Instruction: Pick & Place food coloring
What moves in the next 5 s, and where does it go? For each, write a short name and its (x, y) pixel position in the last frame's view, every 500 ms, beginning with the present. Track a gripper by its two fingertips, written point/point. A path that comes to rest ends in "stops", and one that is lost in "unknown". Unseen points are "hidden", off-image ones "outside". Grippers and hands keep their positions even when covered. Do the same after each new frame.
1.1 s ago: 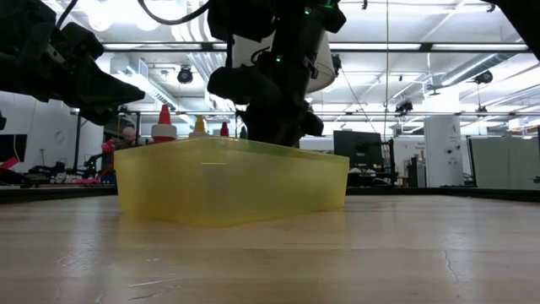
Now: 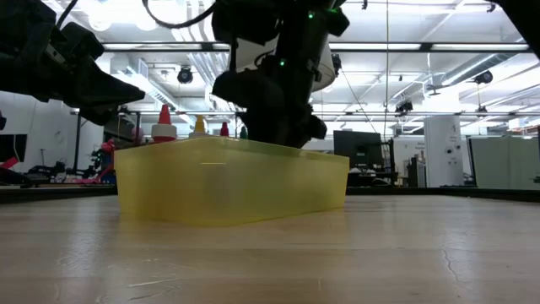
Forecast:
robot's right gripper: (256, 180)/(266, 181) (252, 106)/(261, 112) (281, 97)/(284, 100) (311, 102)/(311, 102) (354, 100)/(354, 100) (390, 111)/(390, 111) (390, 106)/(390, 106) (400, 95)/(400, 95) (405, 93)/(405, 93) (412, 94)/(412, 94) (417, 85)/(417, 85)

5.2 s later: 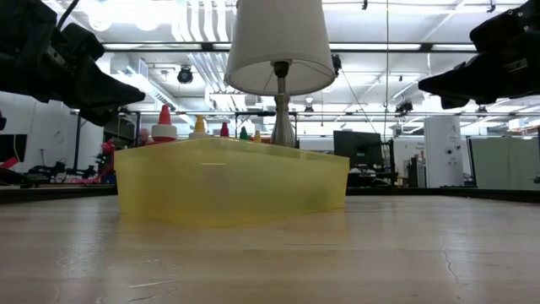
robot's right gripper: (418, 87)/(418, 87) (422, 83)/(422, 83) (424, 76)/(424, 76) stops

